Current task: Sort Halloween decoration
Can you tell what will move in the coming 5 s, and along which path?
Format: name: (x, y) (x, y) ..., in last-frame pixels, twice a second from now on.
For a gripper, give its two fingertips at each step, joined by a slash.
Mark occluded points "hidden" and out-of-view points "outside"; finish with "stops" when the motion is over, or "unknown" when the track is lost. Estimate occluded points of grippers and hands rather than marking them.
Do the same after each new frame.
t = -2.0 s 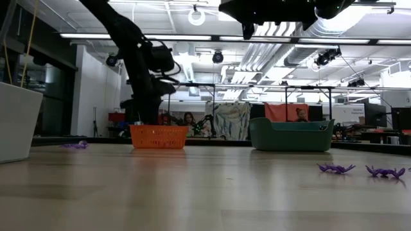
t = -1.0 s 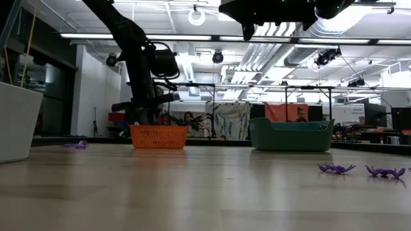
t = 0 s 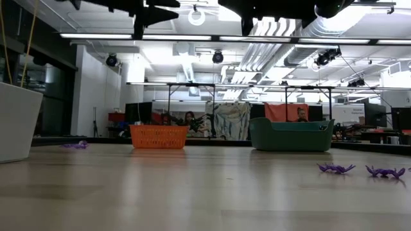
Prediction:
small purple ball: (83, 143) (83, 143) (83, 143) (83, 143) (83, 143) (83, 143) (93, 143) stops
robot's left gripper: (178, 15)/(180, 7) (179, 9)/(179, 2) (176, 19)/(176, 19) (107, 94)/(107, 94) (90, 131)/(90, 131) (85, 136)/(87, 137) (84, 140)/(84, 142) (83, 138)/(82, 140) (97, 128)/(99, 129) (90, 138)/(93, 140) (90, 139)/(93, 141)
robot's right gripper: (218, 1)/(218, 1) outside outside (218, 11)/(218, 11) (220, 21)/(220, 21) stops

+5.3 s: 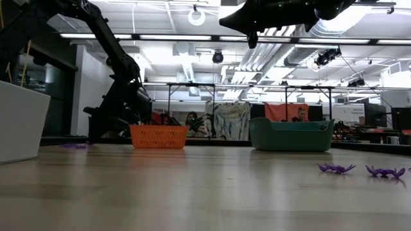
small purple ball: (91, 143) (110, 125) hidden hidden (164, 90) hidden hidden hidden hidden hidden hidden
robot's left gripper: (89, 141)/(90, 142) (109, 124)/(109, 124) (160, 30)/(160, 30) outside (173, 36)/(173, 36) (156, 124)/(156, 124) (151, 126)/(156, 125) (178, 22)/(180, 8) outside stops
robot's right gripper: (219, 22)/(219, 22) (220, 26)/(220, 26) (219, 6)/(219, 6) outside outside (218, 11)/(218, 11) (219, 14)/(219, 14) (257, 11)/(257, 11) (356, 23)/(340, 48) outside/(377, 143) (405, 186)/(382, 178)

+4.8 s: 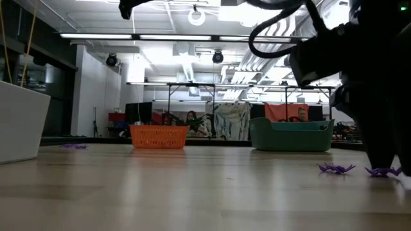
purple toy spider: (384, 172) (386, 165) (284, 54) (167, 24) hidden hidden hidden hidden hidden hidden hidden
robot's left gripper: outside outside outside outside outside outside outside outside outside outside (185, 6)/outside
robot's right gripper: (410, 175)/(380, 170) (395, 171)/(392, 171) (290, 44)/(290, 44) (133, 12)/(133, 12) (5, 17)/(5, 17) outside outside/(20, 49) (82, 11)/(89, 32) (213, 35)/(210, 54) (228, 6)/(229, 24) outside/(225, 10)

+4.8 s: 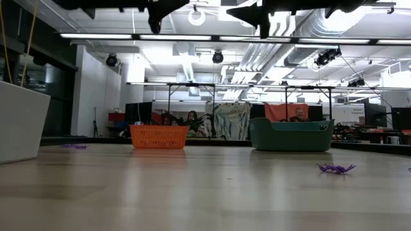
purple toy spider: (77, 146) (77, 146) (77, 146) (78, 146) (77, 146) (73, 146) (72, 146) (72, 146) (76, 146) (109, 83) hidden
robot's left gripper: (190, 1)/outside (185, 17)/(184, 1) (101, 107)/(109, 105) (82, 144)/(89, 146) (83, 144)/(83, 144) (101, 98)/(101, 98) (75, 126)/(79, 127) (67, 144)/(75, 147) (73, 150)/(75, 150) (124, 91)/(124, 91) outside
robot's right gripper: outside/(225, 11) outside/(225, 10) (230, 35)/(233, 47) (230, 33)/(233, 47) (229, 28)/(233, 45) (226, 7)/(229, 28) (226, 17)/(230, 35) (228, 21)/(231, 37) (229, 25)/(232, 41) (226, 1)/(227, 21) outside

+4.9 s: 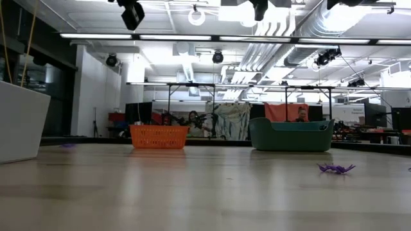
robot's left gripper: outside outside (103, 15)/(103, 15) outside outside (72, 24)/(63, 4) (153, 30)/(154, 17) (154, 49)/(157, 40) stops
robot's right gripper: outside outside outside outside outside outside outside/(251, 15) (308, 59)/(310, 80) (344, 95)/(346, 113) (344, 98)/(349, 114) (344, 98)/(354, 113)

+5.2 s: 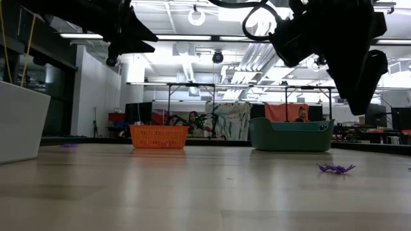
purple toy spider: (336, 169) (336, 169) (336, 169) (332, 164) (294, 122) (173, 16) hidden hidden hidden hidden (12, 68)
robot's left gripper: (155, 50)/(158, 41) (153, 54)/(157, 44) (153, 55)/(157, 44) (155, 46)/(159, 36) (158, 9)/outside outside outside outside outside outside outside
robot's right gripper: (348, 98)/(359, 113) (347, 113)/(364, 122) (328, 152)/(345, 156) (346, 184)/(357, 182) (308, 126)/(308, 126) (160, 19)/(160, 19) (8, 8)/(8, 8) outside (1, 14)/(29, 39) (15, 68)/(40, 78) (31, 69)/(51, 72)

